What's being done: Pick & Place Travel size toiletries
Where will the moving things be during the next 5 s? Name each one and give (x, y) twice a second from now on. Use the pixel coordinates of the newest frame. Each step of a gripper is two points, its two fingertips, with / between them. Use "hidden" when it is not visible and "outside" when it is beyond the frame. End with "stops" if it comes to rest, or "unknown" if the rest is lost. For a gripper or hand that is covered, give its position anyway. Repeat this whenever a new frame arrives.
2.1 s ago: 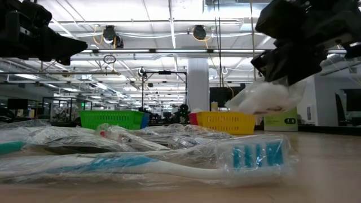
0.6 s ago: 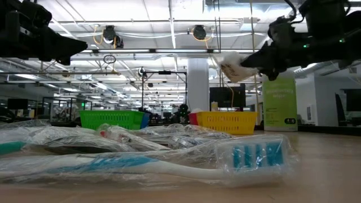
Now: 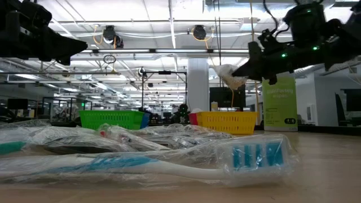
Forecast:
bag of cotton balls: (230, 76) (218, 95) (216, 102) (216, 102) (217, 103) (217, 104) (217, 105) (217, 105) (217, 105) (219, 111) (220, 113)
robot's right gripper: (234, 75)/(234, 75) (223, 96)/(223, 96) (222, 107)/(223, 107) (221, 98)/(227, 98) (223, 96)/(230, 96) (221, 100)/(226, 102) (224, 98)/(230, 99) (219, 95)/(225, 98) (214, 90)/(214, 91) (223, 109)/(223, 109) (223, 107)/(223, 107)

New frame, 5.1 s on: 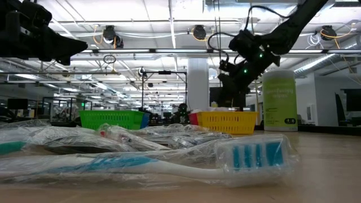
wrapped toothbrush with teal bristles: (48, 133) (48, 133) (48, 133) (48, 133) (48, 133) (48, 133) (48, 133) (48, 133) (48, 133) (49, 133) (54, 127)
robot's left gripper: (88, 46)/(88, 45) (88, 46)/(88, 45) (88, 46)/(88, 45) (88, 45)/(88, 44) (91, 42)/(90, 41) (92, 44)/(92, 43) (93, 67)/(92, 66) (68, 97)/(76, 85) (51, 142)/(62, 141) (37, 144)/(42, 146) (59, 139)/(59, 139)
robot's right gripper: (222, 101)/(222, 101) (225, 70)/(225, 70) (263, 41)/(263, 41) (282, 42)/(282, 42) (282, 34)/(282, 34) stops

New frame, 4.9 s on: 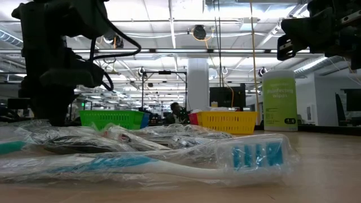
wrapped toothbrush with teal bristles: (52, 132) (67, 94) (100, 54) (117, 62) (129, 87) (131, 101) hidden hidden (134, 115) stops
robot's left gripper: (58, 141)/(59, 141) (89, 92)/(89, 92) (113, 49)/(113, 49) (124, 57)/(124, 57) (135, 88)/(135, 88) (135, 102)/(135, 103) (128, 103)/(131, 106) (131, 81)/(136, 84) (145, 47)/(147, 43) (111, 60)/(104, 45) (125, 107)/(117, 110)

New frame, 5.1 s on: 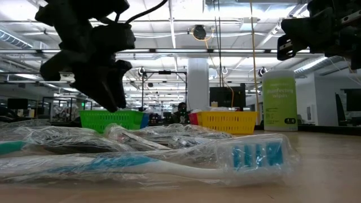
wrapped red and white toothbrush: (115, 134) (117, 134) (130, 135) (133, 135) (130, 125) (130, 102) (138, 61) (135, 65) (131, 85) (130, 108) (133, 112)
robot's left gripper: (126, 109)/(117, 112) (119, 131)/(109, 137) (121, 141)/(114, 144) (121, 142)/(117, 143) (118, 143)/(117, 143) (128, 101)/(128, 101) (137, 57)/(137, 57) (132, 68)/(132, 69) (128, 90)/(128, 90) (124, 112)/(124, 112) (124, 111)/(125, 111)

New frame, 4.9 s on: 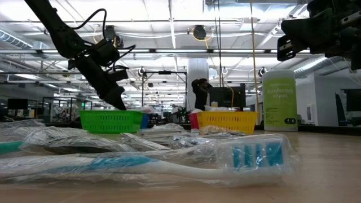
wrapped green and white toothbrush: (20, 144) (20, 144) (20, 144) (20, 144) (20, 144) (20, 144) (20, 144) (20, 144) (20, 144) (17, 142) (12, 138)
robot's left gripper: (125, 111)/(126, 111) (127, 107)/(128, 107) (124, 97)/(128, 101) (122, 86)/(128, 90) (116, 112)/(122, 116) (121, 99)/(127, 102) (133, 61)/(134, 55) (110, 51)/(103, 42) (60, 118)/(42, 113) (5, 150)/outside outside

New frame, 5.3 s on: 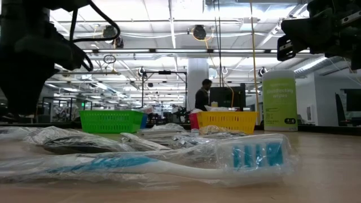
wrapped green and white toothbrush: (8, 135) (8, 135) (8, 138) (21, 137) (33, 137) (32, 138) (28, 139) (31, 138) (35, 136) (48, 127) (86, 87)
robot's left gripper: (14, 114)/(22, 115) outside/(8, 125) outside/(7, 144) (78, 131)/(74, 131) (69, 115)/(62, 113) (24, 134)/(19, 135) (14, 148)/(6, 149) (26, 146)/(18, 149) (28, 146)/(26, 147) (50, 132)/(50, 132) (93, 88)/(93, 88)

